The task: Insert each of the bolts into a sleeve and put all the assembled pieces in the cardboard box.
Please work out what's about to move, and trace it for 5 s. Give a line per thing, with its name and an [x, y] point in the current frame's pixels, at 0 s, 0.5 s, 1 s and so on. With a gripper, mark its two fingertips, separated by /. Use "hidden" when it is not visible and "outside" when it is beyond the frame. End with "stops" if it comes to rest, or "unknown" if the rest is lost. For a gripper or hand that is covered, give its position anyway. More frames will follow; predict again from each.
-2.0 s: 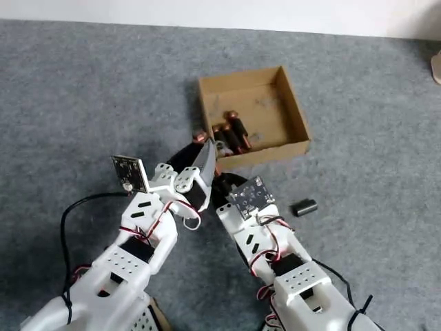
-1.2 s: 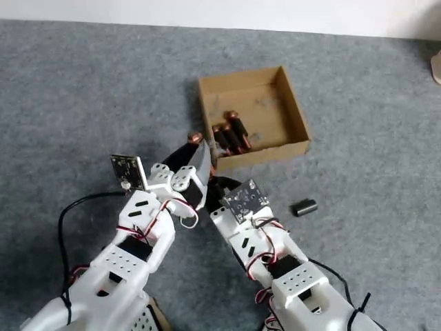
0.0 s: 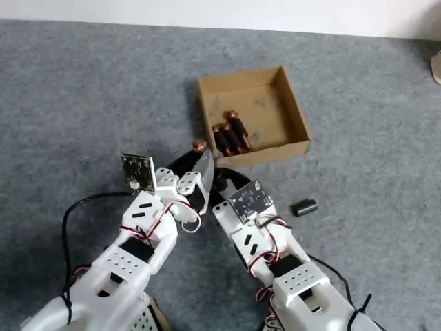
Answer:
copper bolt: [207, 161] [208, 157] [209, 160] [209, 161] [208, 161] [207, 161] [212, 164] [223, 172] [239, 166] [250, 155] [246, 121]
black sleeve: [219, 180] [221, 185] [222, 185] [222, 185] [220, 185] [218, 181] [220, 177] [223, 177] [239, 171] [251, 159] [244, 129]
left gripper: [197, 150]/[209, 148] [197, 144]/[210, 141] [198, 148]/[212, 145] [197, 148]/[212, 145] [197, 149]/[211, 146] [195, 148]/[210, 145] [196, 150]/[222, 156] [199, 156]/[252, 181] [158, 162]/[212, 169] [125, 168]/[180, 160] [125, 167]/[180, 161]
right gripper: [210, 174]/[220, 168] [213, 179]/[222, 173] [213, 179]/[223, 173] [213, 178]/[223, 172] [211, 177]/[222, 171] [210, 174]/[220, 168] [211, 170]/[222, 163] [214, 168]/[228, 161] [230, 166]/[245, 161] [243, 156]/[256, 153] [240, 125]/[253, 120]

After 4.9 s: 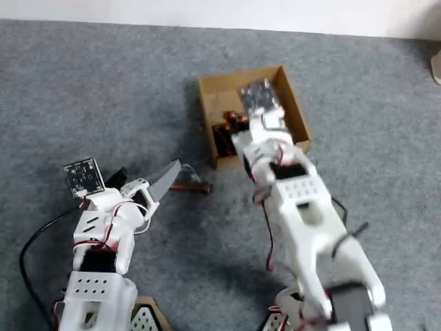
copper bolt: [243, 125] [258, 104] hidden [258, 121] stops
black sleeve: [244, 129] hidden hidden hidden [260, 126] stops
left gripper: [125, 168]/[179, 161] [125, 167]/[181, 163] [125, 167]/[182, 165] [120, 174]/[174, 194] [147, 174]/[181, 228] [163, 179]/[178, 247] [181, 173]/[180, 237] [188, 173]/[187, 230] [194, 178]/[193, 204] [196, 180]/[196, 193] [196, 177]/[200, 201]
right gripper: [237, 128]/[250, 123] [253, 110]/[265, 107] [252, 118]/[271, 112] [258, 105]/[283, 101] [265, 173]/[290, 170] [267, 188]/[294, 185] [285, 169]/[311, 169] stops

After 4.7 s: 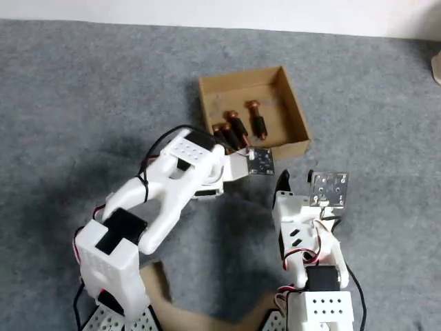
left gripper: [196, 179]/[197, 192] [196, 175]/[202, 206] [196, 173]/[205, 215] [195, 173]/[201, 204] [194, 174]/[197, 192] [188, 170]/[190, 180] [172, 165]/[176, 174] [153, 174]/[160, 179] [138, 181]/[148, 183] stops
right gripper: [286, 170]/[311, 170] [286, 170]/[311, 170] [286, 170]/[311, 170] [286, 170]/[311, 170] [286, 170]/[311, 170] [286, 170]/[311, 170] [289, 173]/[315, 173] [297, 179]/[324, 180] [303, 185]/[330, 188] [302, 190]/[323, 199] [301, 195]/[317, 210]

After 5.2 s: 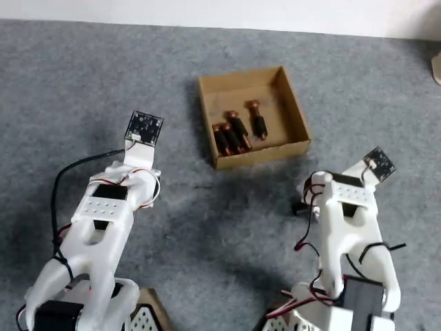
copper bolt: hidden hidden hidden hidden hidden [197, 139] [189, 141] [216, 155] [221, 159] [218, 160] [223, 167]
black sleeve: [304, 208] [302, 208] hidden [284, 181] [277, 162] [271, 164] [247, 174] [235, 181] [226, 189] stops
left gripper: [139, 181]/[148, 183] [139, 181]/[148, 183] [141, 180]/[151, 183] [154, 170]/[164, 173] [174, 150]/[186, 153] [189, 131]/[201, 134] [179, 128]/[194, 125] [206, 140]/[221, 138] [211, 142]/[227, 140] [208, 144]/[222, 141] [213, 152]/[227, 154]
right gripper: [301, 197]/[315, 214] [299, 200]/[309, 214] [290, 194]/[300, 205] [280, 173]/[293, 174] [271, 153]/[286, 149] [261, 156]/[276, 150] [240, 165]/[254, 161] [227, 173]/[240, 167] [218, 179]/[231, 173] [216, 178]/[228, 172] [217, 180]/[232, 174]

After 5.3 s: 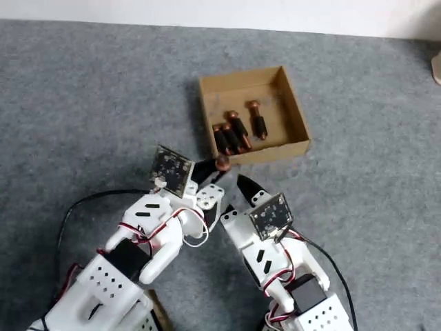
copper bolt: [225, 175] [229, 184] [243, 180] [248, 173] [248, 124] [251, 122] [252, 131] stops
black sleeve: [225, 189] [229, 192] [243, 187] [248, 179] [249, 128] hidden [252, 139] stops
left gripper: [217, 160]/[228, 168] [186, 165]/[224, 183] [141, 184]/[181, 204] [132, 188]/[170, 207] [136, 196]/[154, 206] [137, 198]/[150, 205] [137, 198]/[150, 205] [133, 206]/[146, 213] [119, 213]/[131, 219] [99, 216]/[111, 219] [98, 213]/[112, 214]
right gripper: [217, 181]/[239, 175] [223, 184]/[236, 176] [235, 177]/[249, 172] [239, 172]/[254, 168] [240, 122]/[254, 119] [243, 127]/[259, 122] [250, 145]/[268, 140] [260, 181]/[276, 177] [272, 212]/[285, 210] [284, 231]/[296, 230] [284, 232]/[296, 230]

